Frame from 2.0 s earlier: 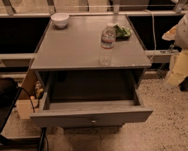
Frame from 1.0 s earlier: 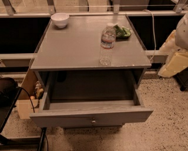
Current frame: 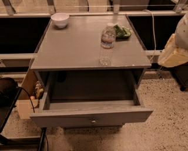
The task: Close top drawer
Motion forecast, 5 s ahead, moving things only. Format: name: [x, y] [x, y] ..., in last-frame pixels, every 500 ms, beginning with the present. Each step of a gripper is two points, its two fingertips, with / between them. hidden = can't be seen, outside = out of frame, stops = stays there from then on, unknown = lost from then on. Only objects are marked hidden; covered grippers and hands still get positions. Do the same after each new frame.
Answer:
robot gripper with yellow fingers: [159, 59]/[159, 63] [159, 63]/[158, 66] [159, 72]/[158, 75] [155, 83]/[155, 87] [150, 91]/[151, 94] [147, 98]/[147, 101] [145, 105]/[145, 108] [141, 113]/[142, 116] [138, 120]/[138, 124] [135, 127]/[134, 131] [132, 131]/[132, 137]

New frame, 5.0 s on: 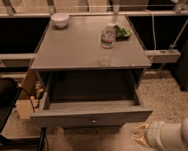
gray wooden top drawer: [92, 99] [92, 99] [92, 99] [92, 99] [92, 99] [92, 99] [92, 99] [92, 97] [92, 95] [92, 94] [91, 91]
robot gripper with yellow fingers: [132, 131]/[132, 137] [133, 127]/[132, 132] [132, 126]/[131, 131] [130, 124]/[129, 129] [127, 122]/[127, 127] [126, 119]/[125, 123] [124, 117]/[123, 121] [121, 114]/[121, 118] [119, 111]/[119, 114] [117, 107]/[116, 110] [113, 102]/[113, 105]

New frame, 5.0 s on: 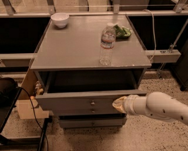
gray wooden top drawer: [91, 91] [91, 90] [91, 89] [91, 87] [91, 86] stops
robot gripper with yellow fingers: [113, 102]/[113, 105] [113, 102]/[113, 104] [113, 100]/[112, 102] [113, 97]/[112, 99] [112, 95]/[112, 97] [112, 93]/[111, 96] [111, 93]/[111, 95] [112, 96]/[111, 98] [112, 101]/[112, 103] [113, 105]/[112, 107] [113, 106]/[112, 109]

